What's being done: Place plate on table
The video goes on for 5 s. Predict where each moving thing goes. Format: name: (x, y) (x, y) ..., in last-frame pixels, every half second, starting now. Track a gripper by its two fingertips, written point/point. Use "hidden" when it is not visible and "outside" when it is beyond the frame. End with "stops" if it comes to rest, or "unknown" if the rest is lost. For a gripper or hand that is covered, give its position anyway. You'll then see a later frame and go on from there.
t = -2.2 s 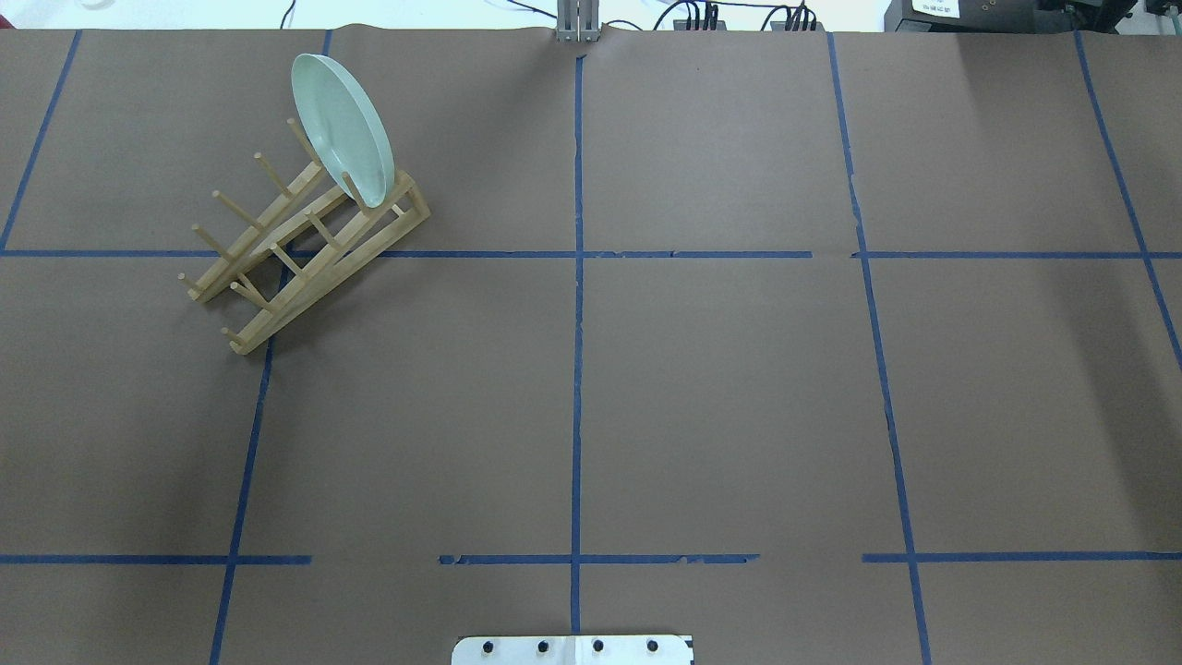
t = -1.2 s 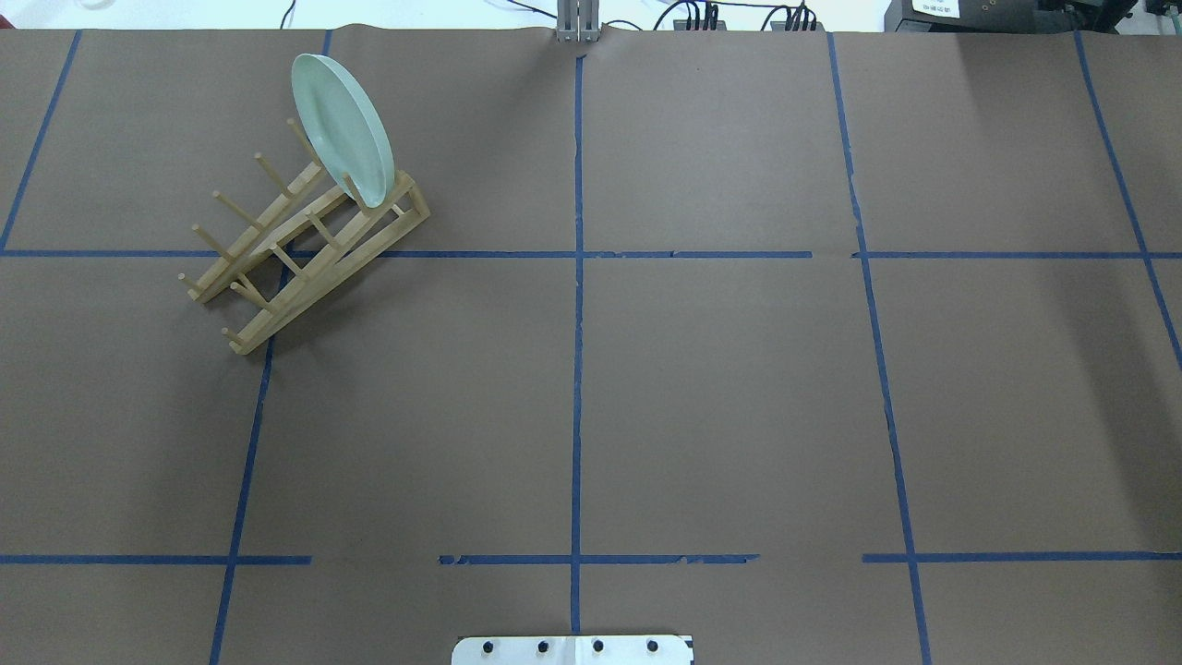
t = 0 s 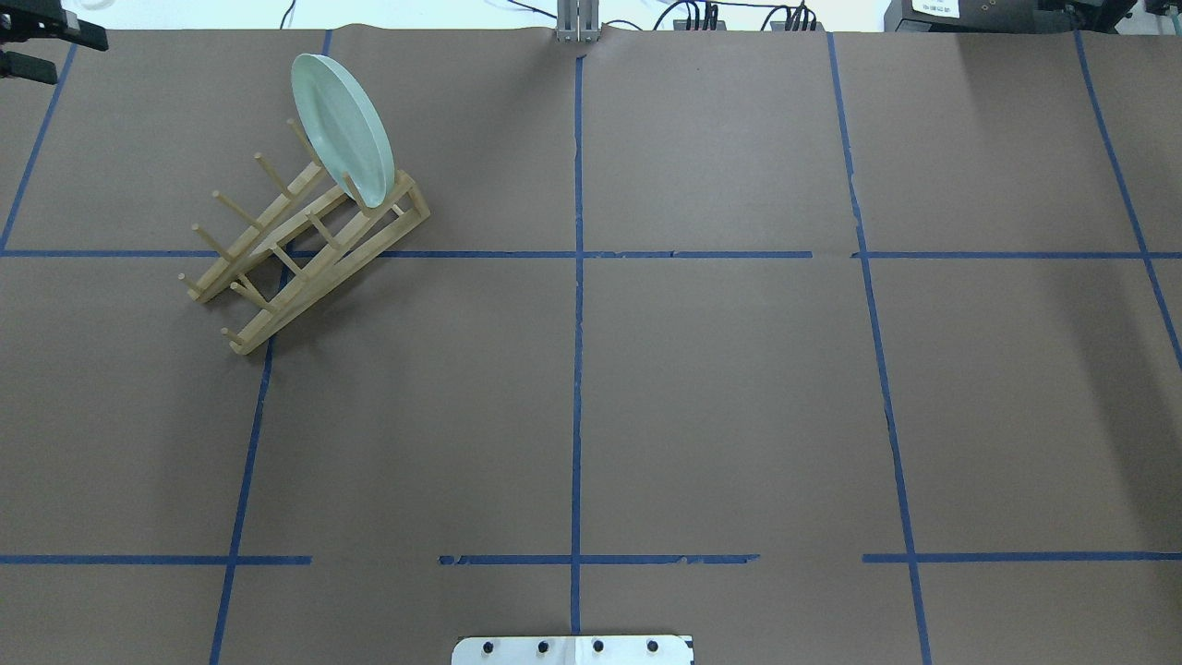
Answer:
pale green plate: (343, 129) (343, 129) (343, 129) (343, 129) (343, 129) (345, 125) (341, 117) (312, 95) (270, 62) (264, 60) (342, 143)
robot's left gripper: (145, 82)/(180, 35) (247, 84)/(272, 23) (311, 97)/(339, 40) (330, 98)/(355, 48) (349, 87)/(359, 68) (353, 79)/(355, 75) (345, 71)/(345, 69) (305, 46)/(305, 44) outside outside (354, 67)/(356, 65)

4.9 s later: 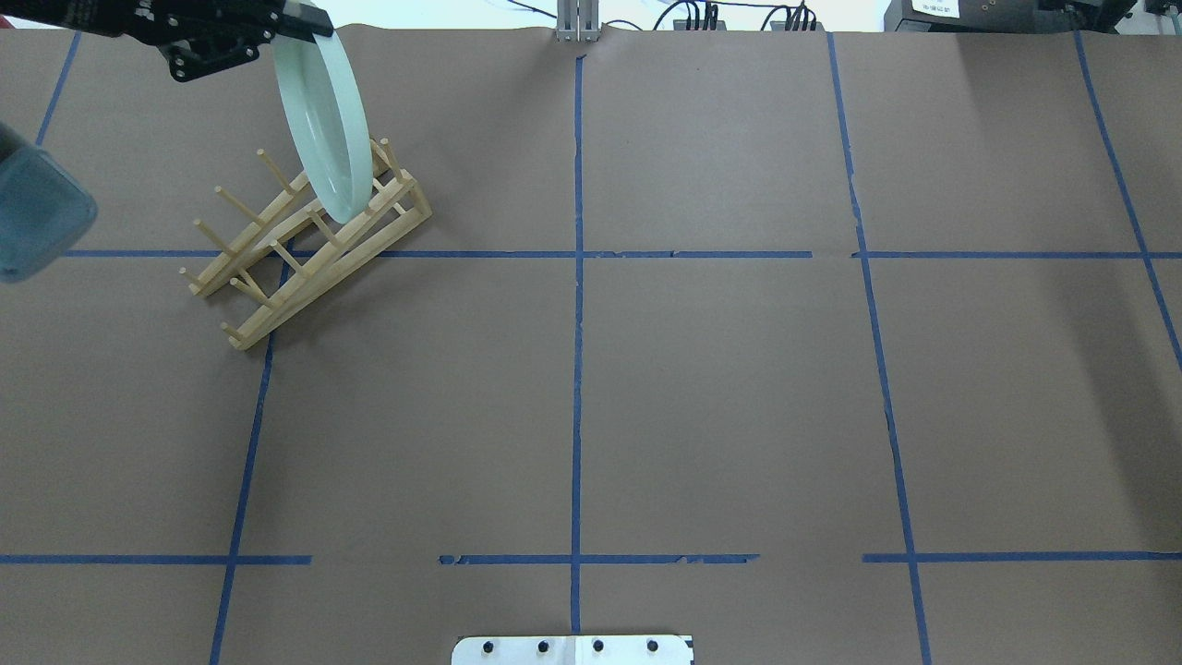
pale green plate: (323, 116) (392, 220) (432, 303) (431, 342) (434, 366) (443, 373) stops
robot's left gripper: (330, 32)/(331, 30) (429, 168)/(431, 166) (496, 286)/(498, 285) (497, 366)/(499, 367) (496, 401)/(498, 402) (481, 382)/(535, 409) (455, 319)/(530, 345) (295, 170)/(377, 184) (4, 120)/(89, 148) outside outside

